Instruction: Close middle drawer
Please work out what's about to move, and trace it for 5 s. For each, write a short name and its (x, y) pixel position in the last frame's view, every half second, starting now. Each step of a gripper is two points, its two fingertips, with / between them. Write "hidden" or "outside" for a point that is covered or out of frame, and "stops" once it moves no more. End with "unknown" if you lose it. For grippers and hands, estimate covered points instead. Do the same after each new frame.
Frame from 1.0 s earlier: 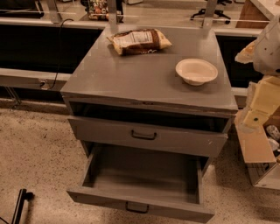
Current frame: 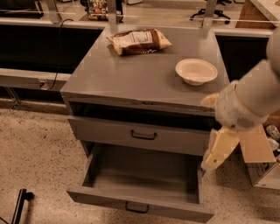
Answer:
robot gripper: (202, 103)/(206, 169) (185, 134)/(189, 198) (177, 149)/(180, 205) (168, 172)/(169, 209) (168, 189)/(168, 205) (169, 198)/(169, 202) (164, 203)/(164, 207) (166, 211)/(166, 215) (167, 217)/(167, 221) (164, 219)/(164, 222) (163, 214)/(163, 217)

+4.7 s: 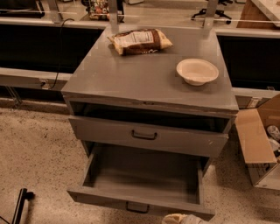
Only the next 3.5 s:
gray drawer with black handle: (142, 181) (142, 177) (143, 174) (143, 173) (144, 169) (145, 165) (145, 162) (146, 160)
robot gripper: (163, 220)/(163, 222) (163, 210)/(162, 214) (164, 198)/(163, 201) (163, 195)/(162, 199) (160, 189)/(159, 192) (156, 181)/(155, 184) (154, 175)/(153, 178) (154, 172)/(152, 175)

